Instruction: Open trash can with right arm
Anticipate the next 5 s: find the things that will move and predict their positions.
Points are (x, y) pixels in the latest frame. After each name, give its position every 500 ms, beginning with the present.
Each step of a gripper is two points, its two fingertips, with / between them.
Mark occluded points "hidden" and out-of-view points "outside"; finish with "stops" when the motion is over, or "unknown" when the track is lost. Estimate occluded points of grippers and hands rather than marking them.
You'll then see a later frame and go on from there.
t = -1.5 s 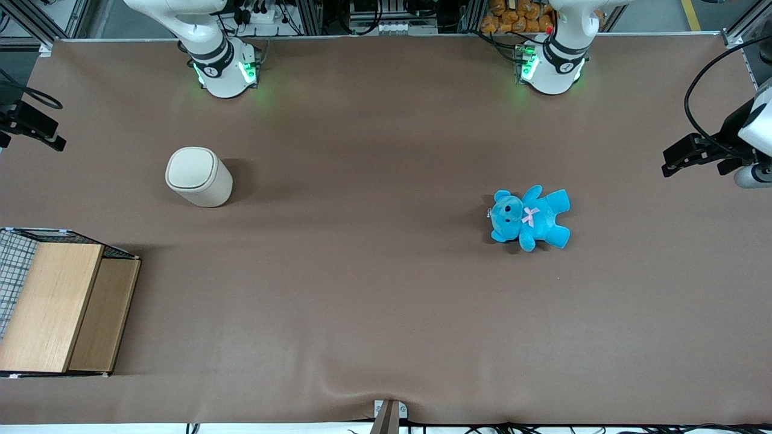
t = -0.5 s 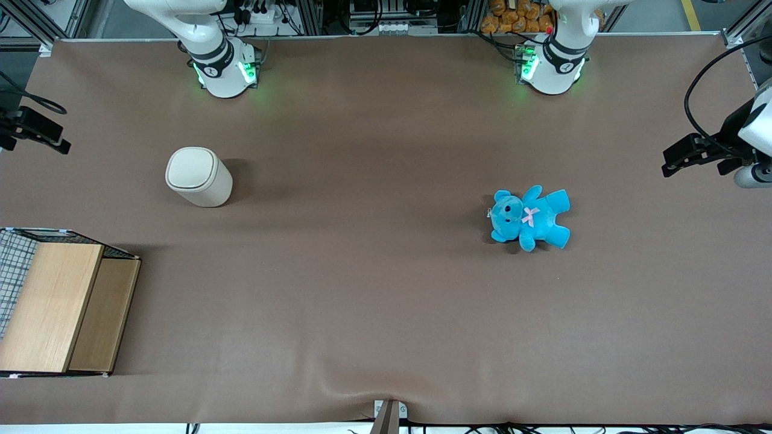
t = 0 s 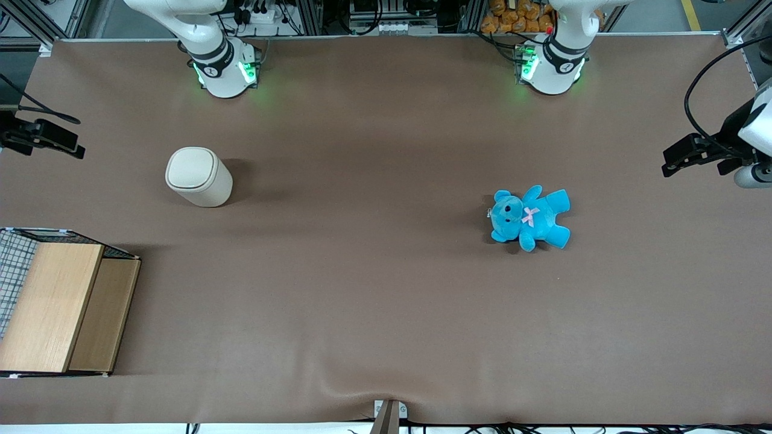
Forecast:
left gripper: (82, 158)/(84, 149) (93, 162)/(95, 154) (104, 166)/(106, 159) (121, 169)/(122, 162) (141, 168)/(141, 162) (153, 169)/(153, 163) (165, 168)/(165, 162) (171, 167)/(171, 161) (175, 166)/(175, 160) stops

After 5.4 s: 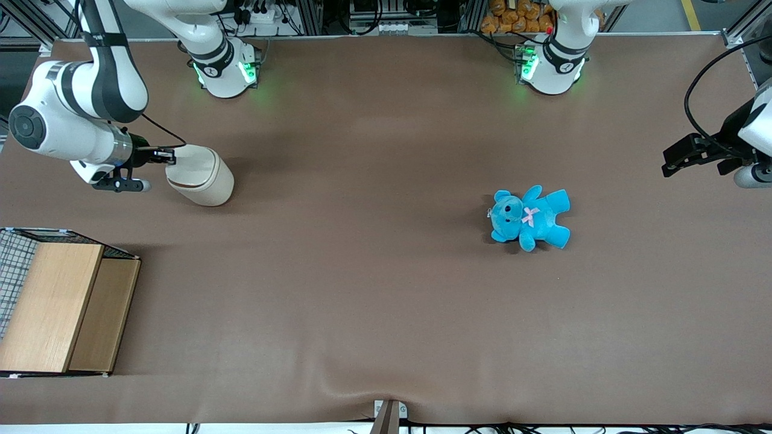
left gripper: (175, 163)/(175, 157) (168, 160)/(168, 154) (165, 161)/(165, 154) (163, 161)/(163, 153) (140, 172)/(141, 163) (114, 184)/(117, 175) (93, 191)/(96, 181) (83, 183)/(87, 174) (75, 177)/(79, 168) (71, 177)/(75, 168) (68, 176)/(73, 168)

